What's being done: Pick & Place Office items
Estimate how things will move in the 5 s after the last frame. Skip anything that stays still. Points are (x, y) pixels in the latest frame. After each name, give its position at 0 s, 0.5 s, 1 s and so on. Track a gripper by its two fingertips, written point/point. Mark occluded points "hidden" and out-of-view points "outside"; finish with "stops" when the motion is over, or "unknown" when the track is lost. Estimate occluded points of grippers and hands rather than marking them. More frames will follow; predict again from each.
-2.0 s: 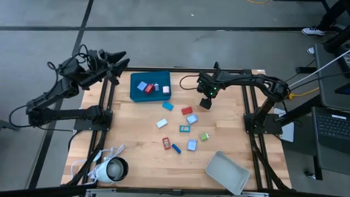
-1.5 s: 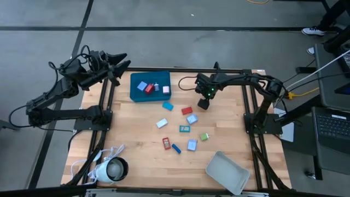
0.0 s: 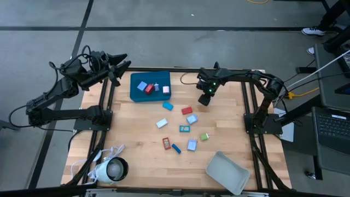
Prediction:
robot's left gripper: (127, 55)/(131, 61) (126, 54)/(130, 60) (128, 55)/(131, 61) (128, 56)/(131, 63) (129, 57)/(132, 63) (129, 57)/(132, 64) (130, 58)/(133, 65) (131, 63)/(135, 69) stops
robot's right gripper: (202, 102)/(204, 99) (179, 85)/(180, 82) (156, 83)/(158, 82) (153, 84)/(157, 80) (161, 92)/(163, 88) (191, 116)/(192, 108) (206, 134)/(204, 125) (210, 141)/(206, 132) (206, 142)/(203, 133) (203, 139)/(201, 131) (205, 136)/(203, 129)

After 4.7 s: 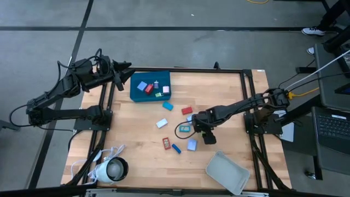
robot's right gripper: (203, 137)/(202, 129) (204, 135)/(203, 129) (202, 132)/(202, 128) (178, 107)/(180, 104) (158, 90)/(160, 87) (153, 87)/(158, 83) (160, 95)/(163, 90) (187, 113)/(187, 106) (195, 115)/(192, 108) (195, 125)/(191, 116) (190, 124)/(186, 115)

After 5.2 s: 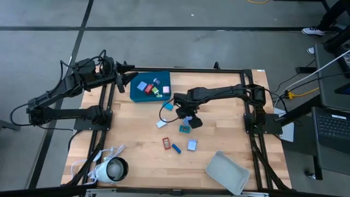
green pencil sharpener: (155, 91) (155, 91) (155, 91) (155, 91) (155, 91) (155, 91) (154, 91) (148, 94) stops
light blue pencil sharpener: (188, 119) (190, 122) (190, 122) (186, 120) (175, 111) (161, 90) (159, 85) stops
robot's left gripper: (135, 66)/(138, 73) (135, 66)/(138, 73) (136, 66)/(140, 72) (139, 64)/(143, 70) (138, 63)/(142, 69) (136, 63)/(140, 70) (137, 63)/(140, 70) (137, 63)/(140, 70) (138, 66)/(141, 74) (138, 67)/(141, 74) (140, 72)/(142, 80)
robot's right gripper: (190, 124)/(185, 115) (191, 127)/(187, 119) (192, 127)/(188, 119) (190, 125)/(187, 119) (172, 116)/(171, 110) (160, 94)/(162, 89) (154, 82)/(159, 77) (162, 91)/(164, 86) (187, 127)/(188, 120) (192, 131)/(201, 129) (187, 142)/(198, 143)

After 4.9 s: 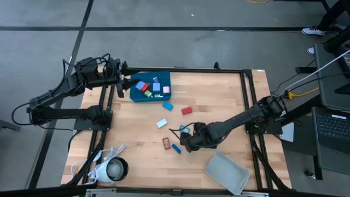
light blue pencil sharpener: hidden hidden (192, 145) (192, 145) (190, 145) (188, 145) (188, 146) (184, 143) (172, 127) hidden hidden
robot's left gripper: (140, 71)/(141, 79) (141, 78)/(142, 87) (143, 83)/(143, 92) (146, 85)/(146, 93) (148, 87)/(147, 95) (148, 87)/(147, 95) (148, 87)/(147, 95) (148, 86)/(148, 94) (150, 81)/(150, 89) (148, 72)/(149, 80) (144, 62)/(146, 69)
robot's right gripper: (188, 143)/(198, 144) (188, 144)/(198, 146) (188, 142)/(198, 145) (188, 143)/(198, 146) (187, 140)/(195, 142) (185, 141)/(191, 142) (184, 145)/(191, 147) (180, 143)/(184, 144) (166, 129)/(170, 129) (164, 100)/(168, 100) (166, 75)/(169, 75)

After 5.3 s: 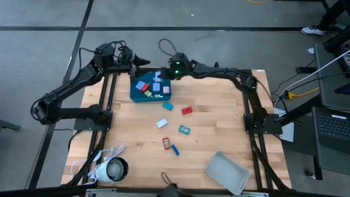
light blue pencil sharpener: (159, 76) (155, 72) (155, 78) (155, 83) stops
white eraser: (162, 123) (162, 123) (162, 123) (162, 123) (162, 123) (162, 123) hidden hidden hidden (192, 119) (206, 126)
robot's left gripper: (150, 62)/(151, 69) (151, 59)/(153, 65) (151, 59)/(153, 65) (151, 60)/(153, 67) (156, 80)/(159, 86) (158, 103)/(161, 111) (158, 116)/(162, 122) (160, 120)/(164, 126) (159, 120)/(163, 126) (180, 120)/(182, 123) (206, 123)/(205, 127)
robot's right gripper: (158, 76)/(160, 76) (155, 72)/(157, 72) (152, 74)/(158, 72) (149, 66)/(154, 65) (173, 50)/(176, 45) (191, 58)/(194, 51) (196, 67)/(199, 58) (208, 65)/(210, 55) (208, 64)/(210, 54) (209, 62)/(212, 52) (211, 62)/(214, 52)

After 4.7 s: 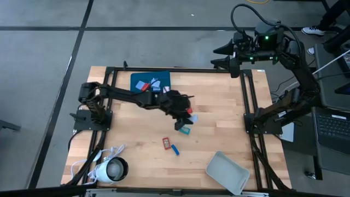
white eraser: (192, 119) (215, 131) (216, 156) (221, 161) (219, 163) (216, 171) stops
dark blue eraser: (175, 150) (175, 150) (175, 150) (175, 150) (175, 150) (175, 150) (175, 150) (175, 150) hidden hidden (198, 147)
robot's left gripper: (192, 118)/(193, 122) (215, 129)/(214, 134) (216, 155)/(213, 159) (221, 160)/(219, 164) (220, 162)/(218, 167) (221, 161)/(217, 169) (196, 127)/(193, 135) (179, 141)/(173, 148) (180, 148)/(174, 155) (178, 149)/(177, 151) (195, 147)/(194, 148)

